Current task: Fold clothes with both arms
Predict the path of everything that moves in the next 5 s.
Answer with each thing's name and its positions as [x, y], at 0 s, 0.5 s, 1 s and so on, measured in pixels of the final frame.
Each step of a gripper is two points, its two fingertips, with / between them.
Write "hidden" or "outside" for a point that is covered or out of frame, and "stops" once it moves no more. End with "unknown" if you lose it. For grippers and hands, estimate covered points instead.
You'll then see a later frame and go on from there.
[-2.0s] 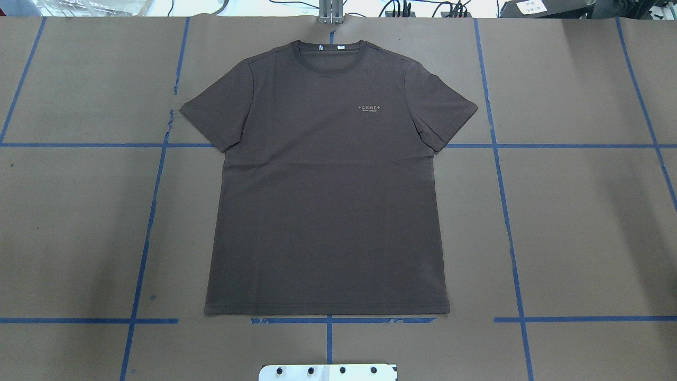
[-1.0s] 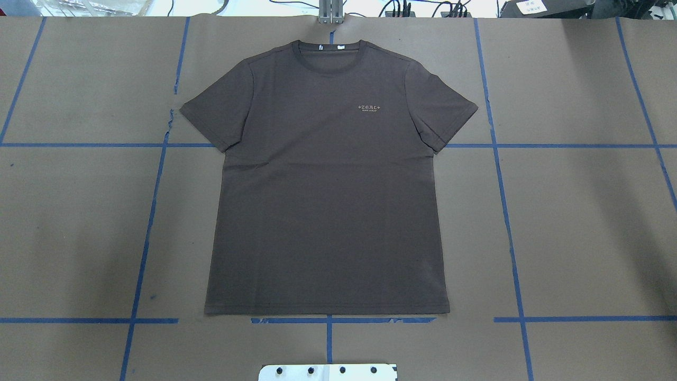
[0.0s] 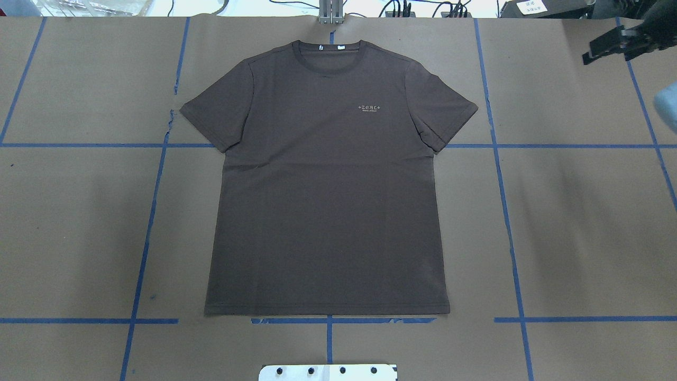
robot's right gripper: [582, 61]/[620, 58] [483, 75]/[514, 78] [465, 93]/[489, 95] [459, 100]/[480, 102] [458, 105]/[479, 106] [459, 106]/[480, 107] [460, 107]/[479, 108] [469, 107]/[470, 107] [448, 92]/[449, 92] [392, 91]/[393, 92] [376, 93]/[382, 95]

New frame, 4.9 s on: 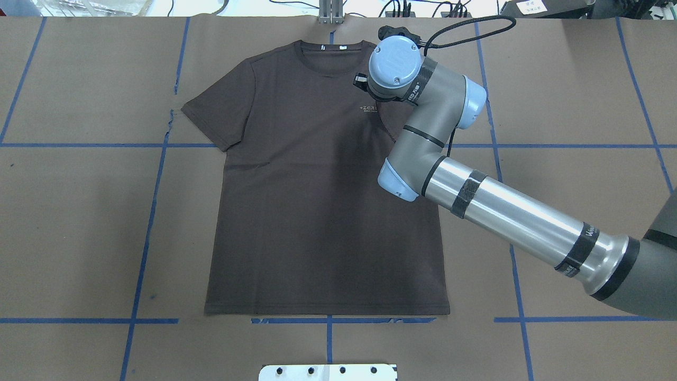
robot's left gripper: outside outside outside/[36, 37] [109, 54]/[141, 60] [163, 85]/[189, 85] [173, 99]/[196, 100] [177, 104]/[200, 105] [180, 105]/[199, 106] [181, 107]/[200, 107] [191, 107]/[196, 107] [215, 94]/[216, 94]
robot's right gripper: [378, 93]/[381, 94] [370, 66]/[401, 71] [448, 30]/[487, 32] [545, 31]/[583, 28] [557, 36]/[595, 33] stops

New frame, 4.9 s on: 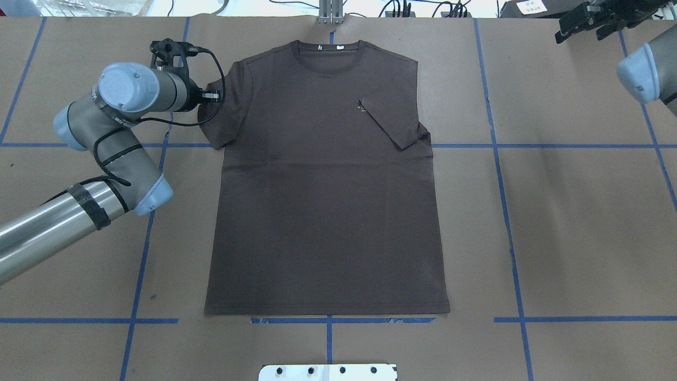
robot's left gripper: [210, 97]/[211, 97] [246, 92]/[247, 92] [260, 92]/[262, 92] [246, 97]/[279, 99] [226, 134]/[262, 138] [210, 220]/[247, 221] [215, 282]/[237, 280] [207, 295]/[229, 293] [203, 299]/[224, 297] [208, 306]/[224, 305] [218, 307]/[219, 307]
robot's right gripper: [558, 40]/[596, 36] [557, 39]/[595, 35] [553, 41]/[591, 37] [527, 49]/[566, 48] [455, 130]/[496, 137] [428, 231]/[469, 241] [433, 260]/[474, 269] stops

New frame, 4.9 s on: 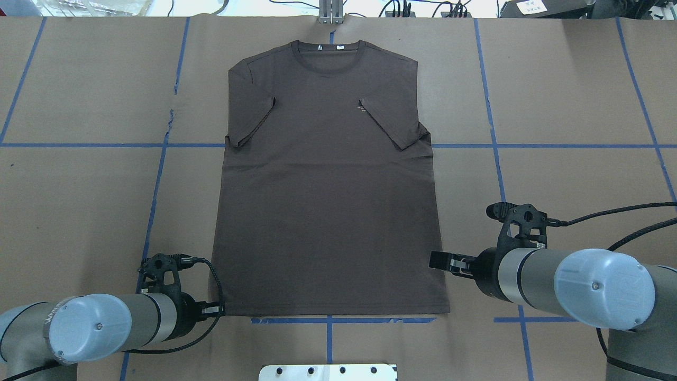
dark brown T-shirt: [328, 184] [328, 184] [328, 184] [328, 184] [328, 184] [328, 184] [329, 188] [330, 195] [330, 218] [328, 222] [322, 175]
robot's left gripper: [218, 308]/[219, 308] [221, 306]/[221, 306] [225, 307]/[225, 306] [227, 306]/[227, 306] [227, 306]/[228, 306] [227, 306]/[228, 306] [228, 306]/[229, 306] [224, 318]/[225, 318] [206, 328]/[207, 327] [192, 218]/[193, 218] [202, 145]/[203, 145]
robot's right gripper: [434, 261]/[475, 271] [435, 275]/[464, 285] [435, 299]/[460, 310] [428, 305]/[453, 315] [431, 304]/[454, 313] [436, 305]/[449, 310] [443, 303]/[443, 303] [455, 293]/[456, 294] [484, 299]/[485, 300] [464, 211]/[465, 212] [438, 121]/[439, 122]

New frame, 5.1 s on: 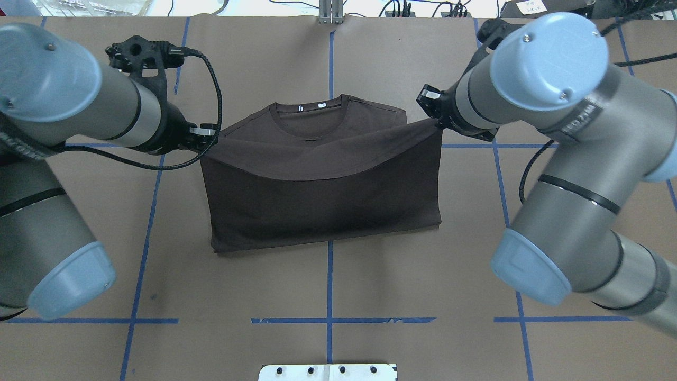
robot's left gripper: [204, 142]/[205, 142] [218, 126]/[218, 126] [215, 124]/[216, 124] [211, 126]/[216, 126] [194, 132]/[227, 136] [199, 198]/[235, 200] [214, 231]/[232, 229] [211, 242]/[228, 240] [218, 246]/[228, 245] [219, 239]/[219, 239] [208, 228]/[219, 228]
robot's right gripper: [433, 117]/[434, 117] [407, 93]/[407, 94] [414, 94]/[415, 94] [416, 98]/[419, 100] [399, 90]/[426, 98] [394, 88]/[432, 98] stops

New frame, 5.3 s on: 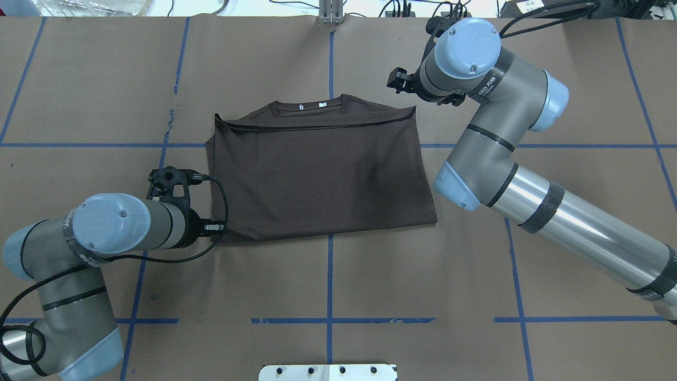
dark brown T-shirt: [320, 170] [320, 170] [320, 170] [320, 170] [315, 168] [285, 157] [262, 134] [254, 126] stops
robot's left gripper: [201, 229]/[224, 229] [205, 230]/[227, 231] [213, 231]/[223, 231] [216, 231]/[220, 231] [211, 224]/[212, 224] [166, 156]/[166, 157] [167, 70]/[168, 70] [161, 41]/[171, 44] [137, 35]/[172, 46] stops
robot's right gripper: [400, 91]/[437, 101] [401, 91]/[438, 102] [402, 92]/[439, 102] [402, 93]/[440, 103] [403, 93]/[440, 103] [403, 93]/[440, 104] [400, 92]/[437, 103] [385, 92]/[422, 104] [330, 95]/[364, 107] [315, 113]/[338, 122] [321, 122]/[344, 129]

